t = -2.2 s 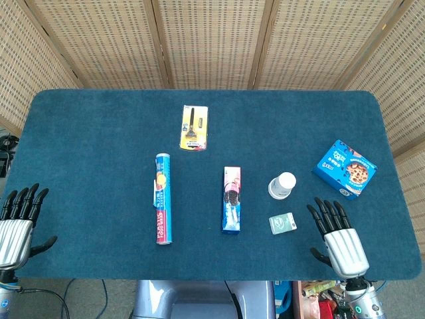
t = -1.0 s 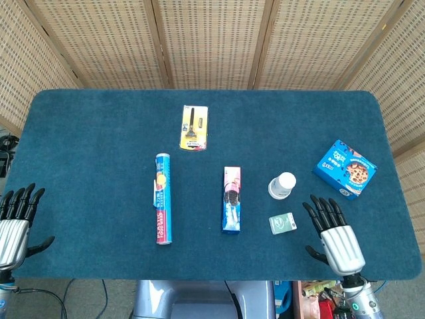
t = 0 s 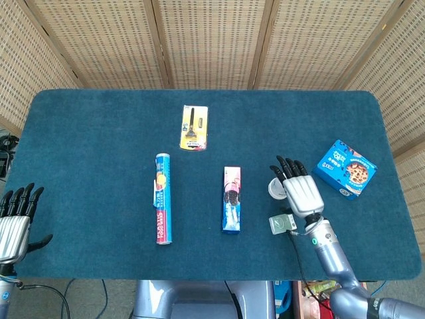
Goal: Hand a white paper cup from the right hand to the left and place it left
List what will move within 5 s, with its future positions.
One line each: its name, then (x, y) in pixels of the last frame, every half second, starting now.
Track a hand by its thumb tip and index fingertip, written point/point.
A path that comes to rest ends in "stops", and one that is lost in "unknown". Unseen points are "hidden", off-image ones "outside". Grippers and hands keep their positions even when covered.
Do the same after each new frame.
stack of white paper cups: (282, 185) (282, 185) (282, 185) (282, 186) (277, 184) (266, 178) (233, 170) (198, 168) (186, 153) (185, 146) (186, 148)
white paper cup with blue flower: (282, 187) (282, 187) (282, 187) (282, 187) (276, 185) (264, 178) (231, 171) (196, 168) (184, 154) (183, 146) (184, 148)
left robot hand: (52, 235)/(43, 187) (53, 233)/(44, 186) (54, 233)/(45, 186) (55, 233)/(48, 186) (56, 232)/(49, 186) (59, 229)/(50, 182) (64, 222)/(54, 175) (82, 213)/(70, 165) (103, 205)/(86, 158) (120, 190)/(105, 157) (134, 176)/(125, 158)
right robot hand: (281, 209)/(271, 167) (284, 195)/(277, 157) (288, 198)/(281, 164) (286, 197)/(283, 167) (280, 195)/(278, 168) (269, 189)/(268, 162) (236, 182)/(237, 155) (201, 180)/(203, 152) (187, 166)/(192, 139) (185, 158)/(191, 132) (186, 159)/(193, 134)

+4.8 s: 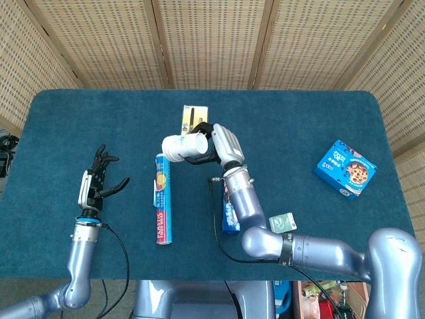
stack of white paper cups: (185, 146) (188, 150) (190, 150) (193, 151) (196, 151) (198, 151) (200, 151) (205, 149) (217, 149) (233, 161) (257, 163)
white paper cup with blue flower: (183, 147) (186, 150) (188, 151) (191, 151) (194, 152) (196, 152) (197, 152) (187, 154) (158, 164) (136, 159) (109, 165)
left robot hand: (129, 179)/(119, 159) (143, 171)/(133, 157) (158, 167)/(152, 158) (169, 163)/(165, 155) (177, 163)/(173, 155) (182, 163)/(177, 153) (184, 162)/(178, 152) (175, 162)/(171, 154) (158, 164)/(156, 159) (138, 166)/(136, 161) (116, 175)/(114, 170)
right robot hand: (185, 158)/(191, 132) (188, 161)/(195, 136) (190, 162)/(197, 136) (193, 162)/(201, 136) (196, 163)/(203, 136) (198, 163)/(205, 137) (199, 163)/(206, 136) (204, 161)/(211, 136) (216, 161)/(223, 135) (232, 172)/(239, 147) (257, 175)/(263, 150)

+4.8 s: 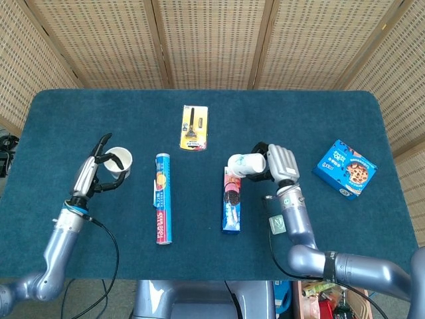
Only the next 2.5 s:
stack of white paper cups: (247, 164) (272, 162) (280, 171) (278, 161) (276, 153) (276, 153)
white paper cup with blue flower: (119, 163) (95, 169) (125, 176) stops
left robot hand: (125, 172)/(123, 167) (103, 179)/(102, 175) (105, 183)/(107, 157) (96, 200)/(94, 164) (86, 221)/(82, 176) (76, 250)/(73, 203)
right robot hand: (247, 176)/(253, 151) (273, 174)/(278, 149) (282, 182)/(284, 155) (287, 195)/(286, 160) (296, 211)/(292, 170) (313, 238)/(307, 195)

